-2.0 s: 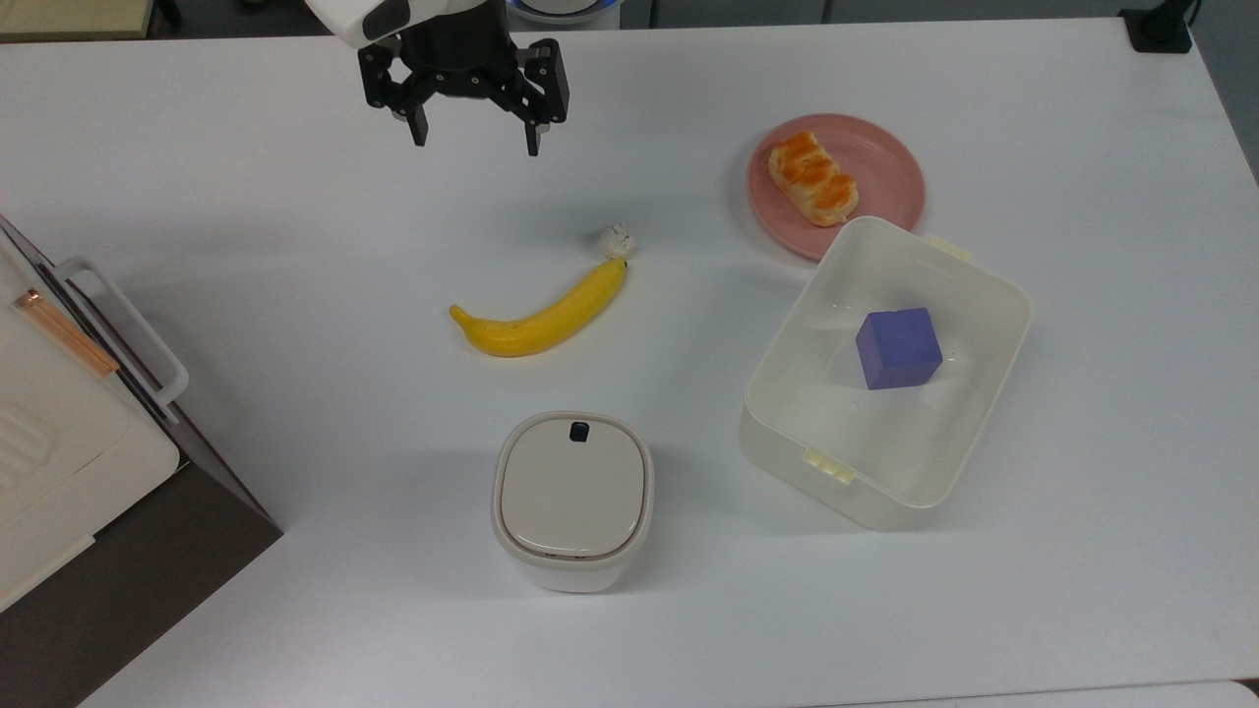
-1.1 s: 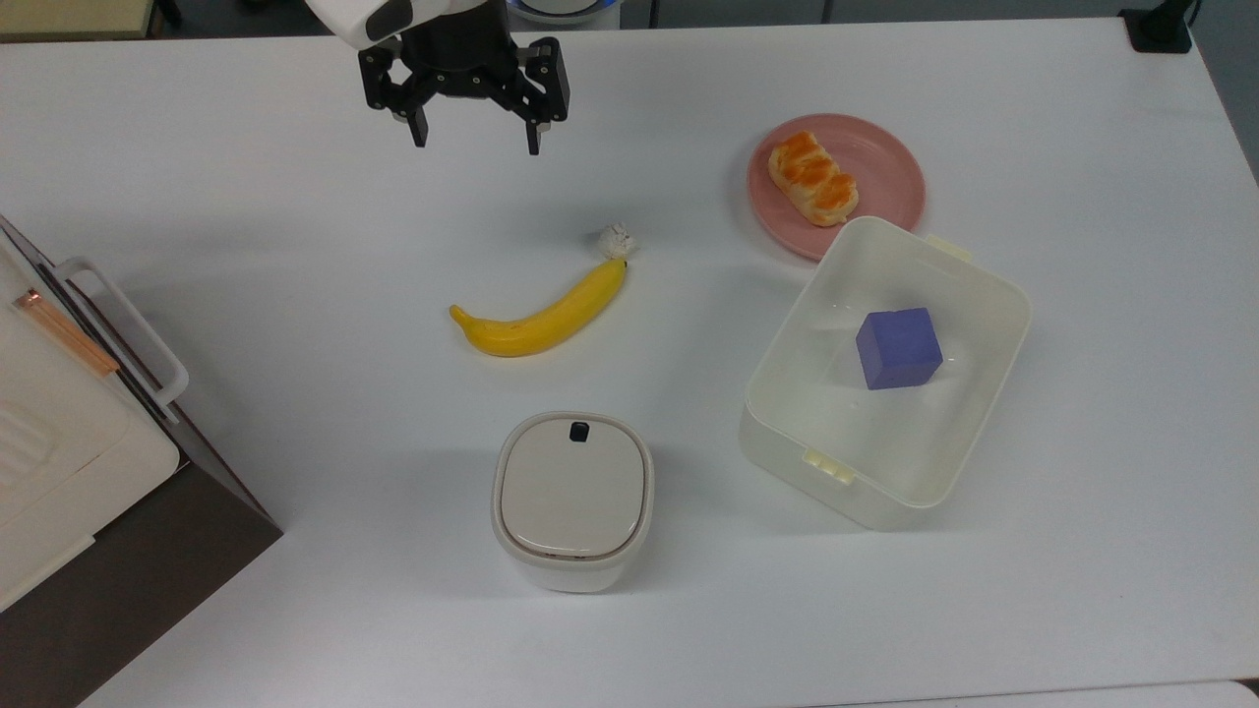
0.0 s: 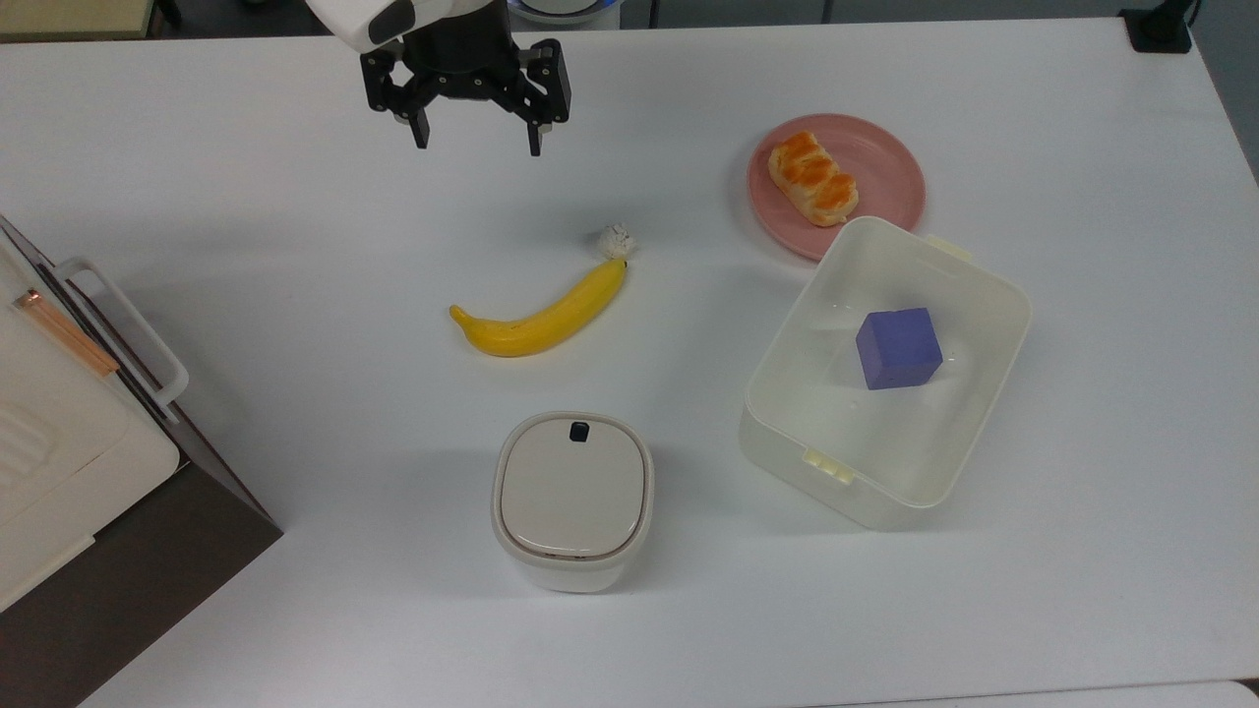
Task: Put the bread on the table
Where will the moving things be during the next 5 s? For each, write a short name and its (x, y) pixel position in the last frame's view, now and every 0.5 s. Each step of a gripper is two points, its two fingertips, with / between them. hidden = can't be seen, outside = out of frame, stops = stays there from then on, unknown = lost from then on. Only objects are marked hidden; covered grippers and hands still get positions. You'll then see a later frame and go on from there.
gripper: (428, 141)/(530, 147) (442, 165)/(542, 168) (519, 186)/(612, 181) (645, 182)/(730, 163) (757, 191)/(827, 161) (805, 180)/(868, 146) (798, 183)/(859, 150) (789, 188)/(850, 155) (790, 191)/(831, 169) (791, 193)/(822, 178) (782, 198)/(817, 184)

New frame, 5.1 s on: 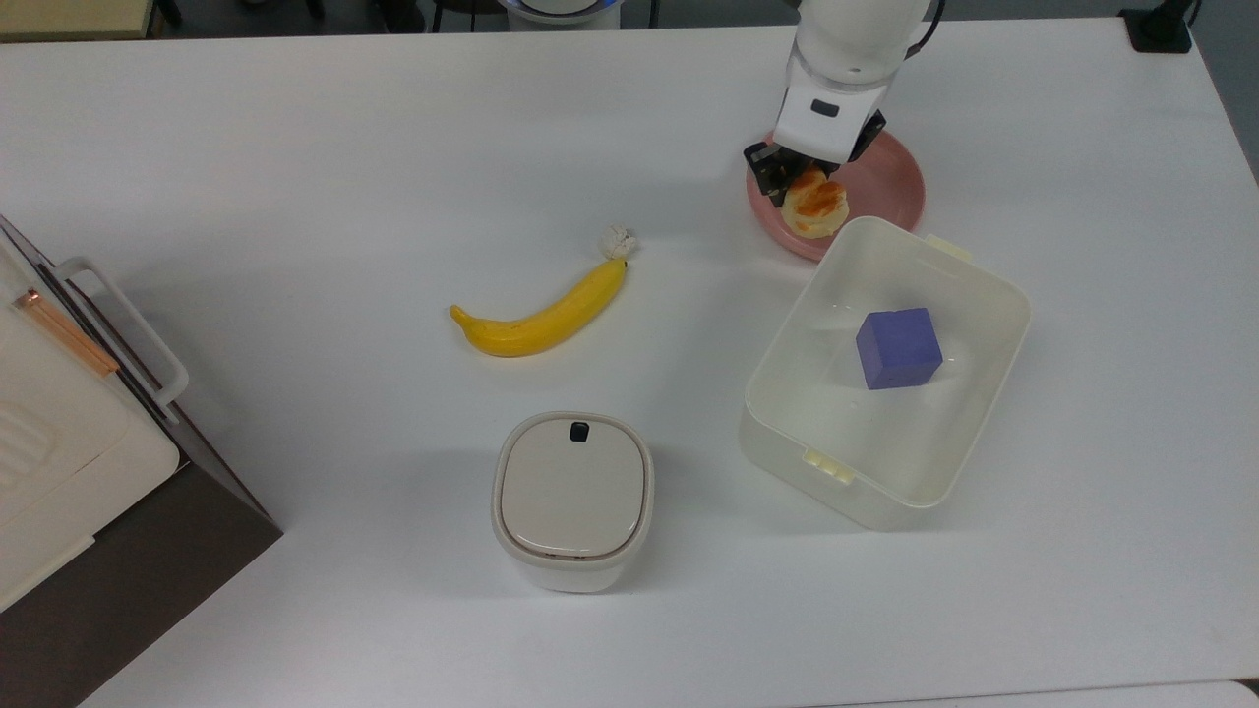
bread roll: (805, 195) (724, 219) (612, 234) (506, 235) (415, 225) (340, 208) (342, 217) (342, 234) (336, 244) stops
gripper: (777, 199)/(813, 185) (700, 219)/(742, 210) (589, 233)/(633, 230) (488, 232)/(533, 233) (399, 222)/(446, 228) (329, 204)/(372, 212) (334, 218)/(375, 225) (328, 219)/(383, 229) (312, 214)/(391, 228) (335, 214)/(426, 225) (405, 180)/(507, 186)

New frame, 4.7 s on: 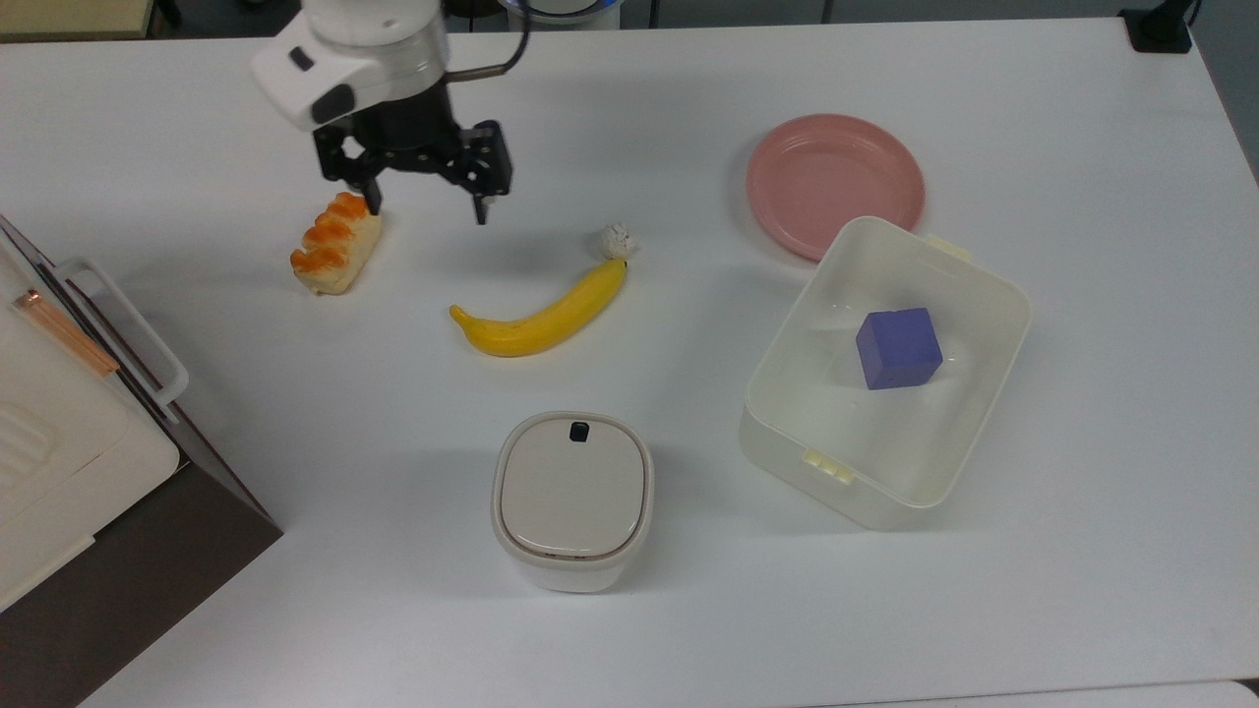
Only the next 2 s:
gripper: (379, 209)/(476, 217) (398, 159)/(504, 165) (452, 126)/(561, 130) (460, 107)/(569, 116) (448, 72)/(560, 77)

